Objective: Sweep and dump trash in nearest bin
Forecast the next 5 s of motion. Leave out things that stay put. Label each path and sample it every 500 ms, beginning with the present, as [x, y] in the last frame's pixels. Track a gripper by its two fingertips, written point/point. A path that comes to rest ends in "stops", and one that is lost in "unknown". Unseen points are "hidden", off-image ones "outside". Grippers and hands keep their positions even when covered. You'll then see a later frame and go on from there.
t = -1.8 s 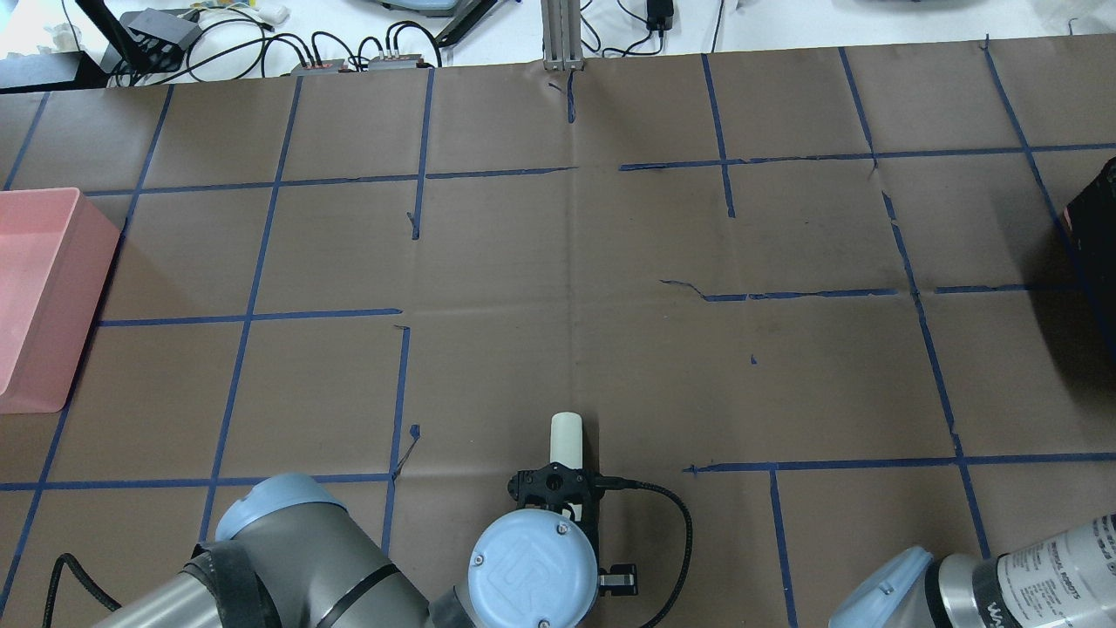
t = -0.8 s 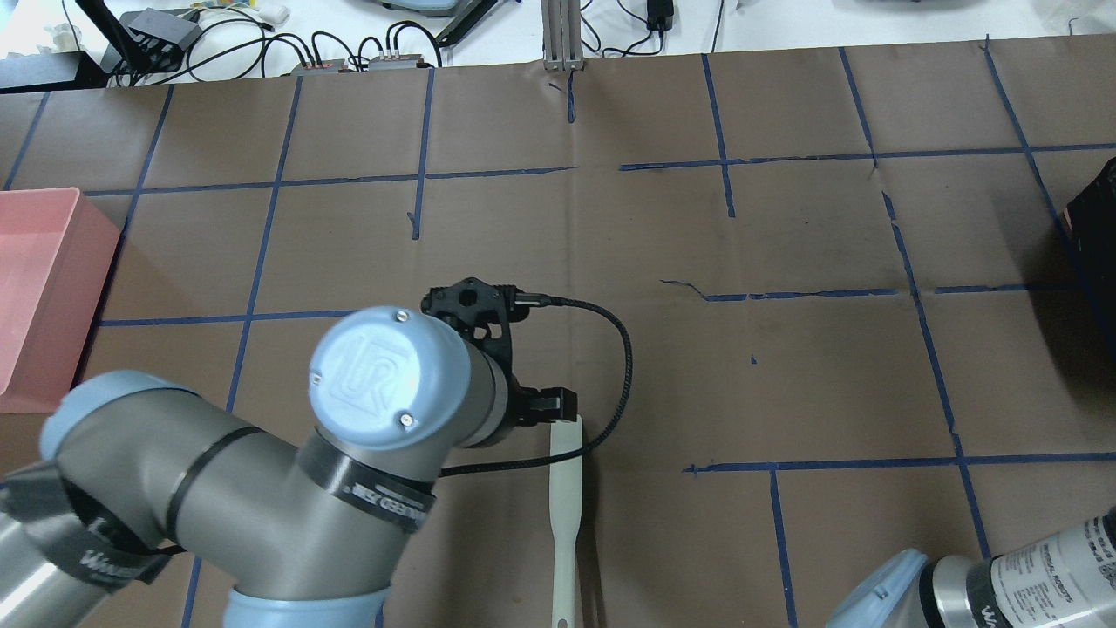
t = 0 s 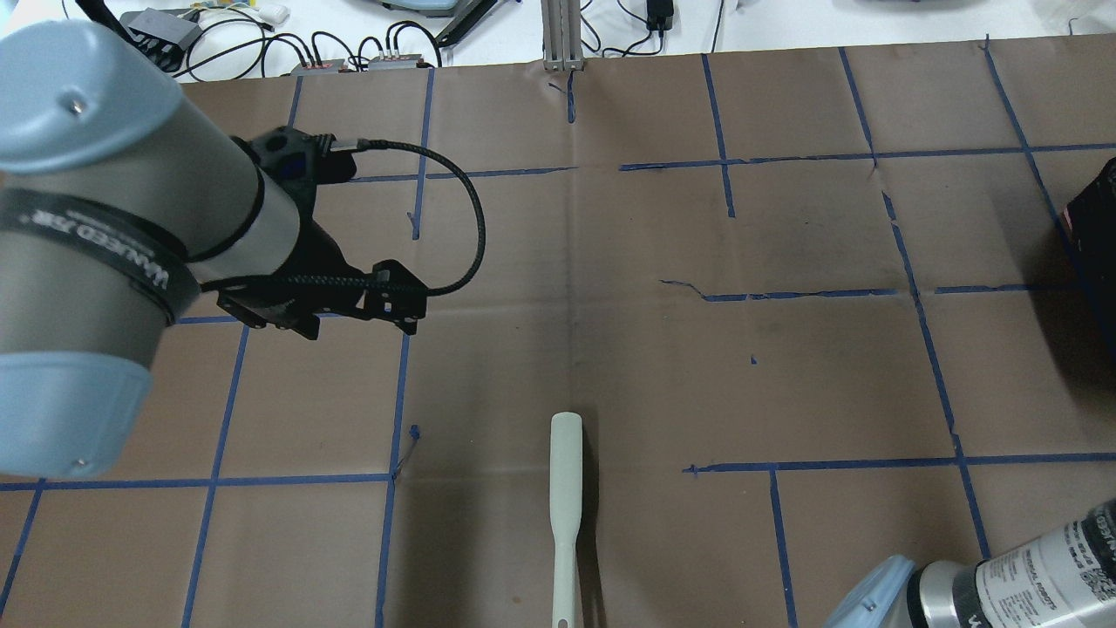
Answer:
robot's left gripper: [317, 325]/[407, 320] [278, 267]/[373, 266] [257, 265]/[352, 272] [248, 264]/[345, 271] [252, 264]/[348, 272] [256, 271]/[351, 278] [255, 280]/[350, 289] stops

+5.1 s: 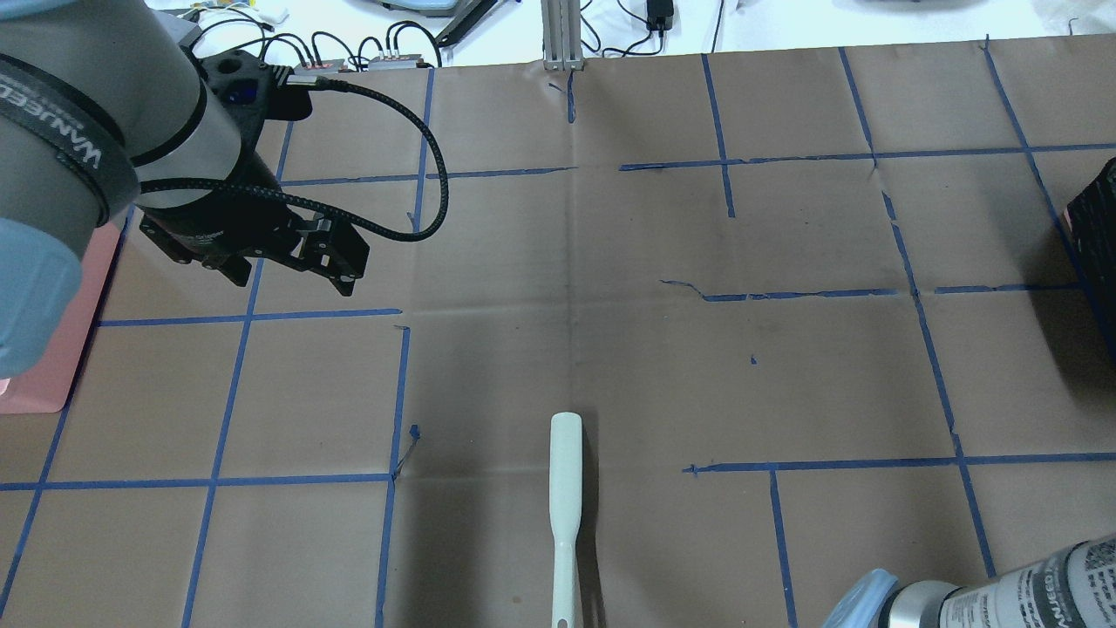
pale green dustpan: hidden hidden [1106, 140] [1052, 100] [924, 101] [794, 103] [665, 105] [622, 134] [572, 204] stops
robot's right gripper: outside outside outside outside [1070, 115]/[1084, 91] [879, 128]/[900, 111] [719, 168]/[744, 158] [617, 221]/[644, 217] [572, 260]/[597, 258] [564, 255]/[587, 254] [566, 271]/[589, 271]

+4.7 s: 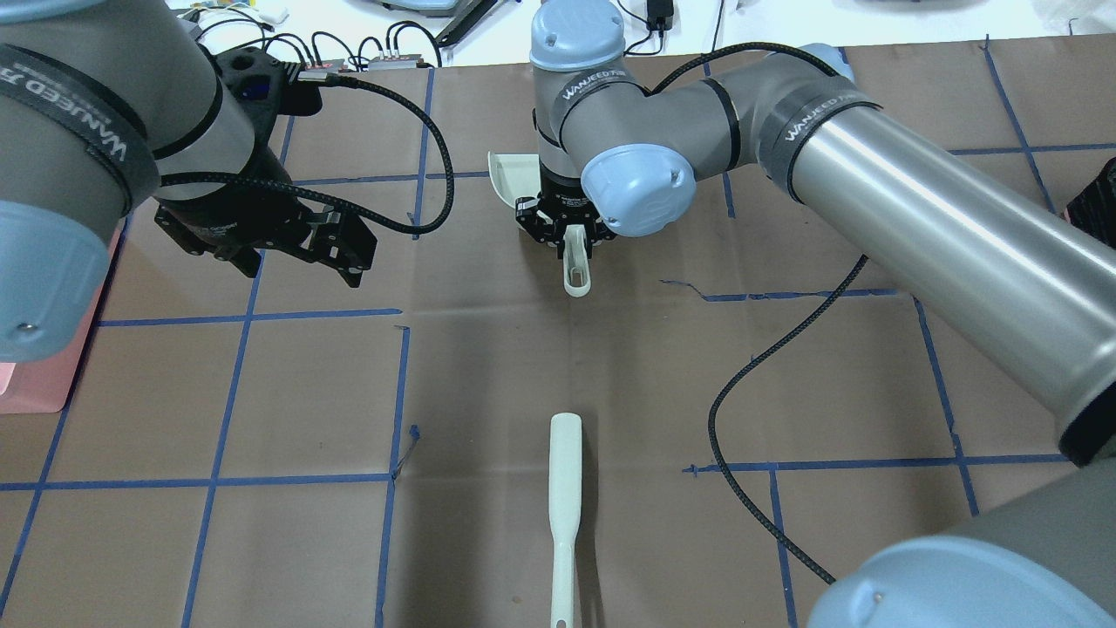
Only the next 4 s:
robot's right gripper: [564, 258]/[587, 257] [567, 277]/[589, 276] [567, 281]/[589, 282] [562, 270]/[584, 271] [561, 268]/[583, 269] [557, 266]/[588, 267] [545, 244]/[610, 247] [601, 218]/[670, 216] [717, 202]/[793, 193]

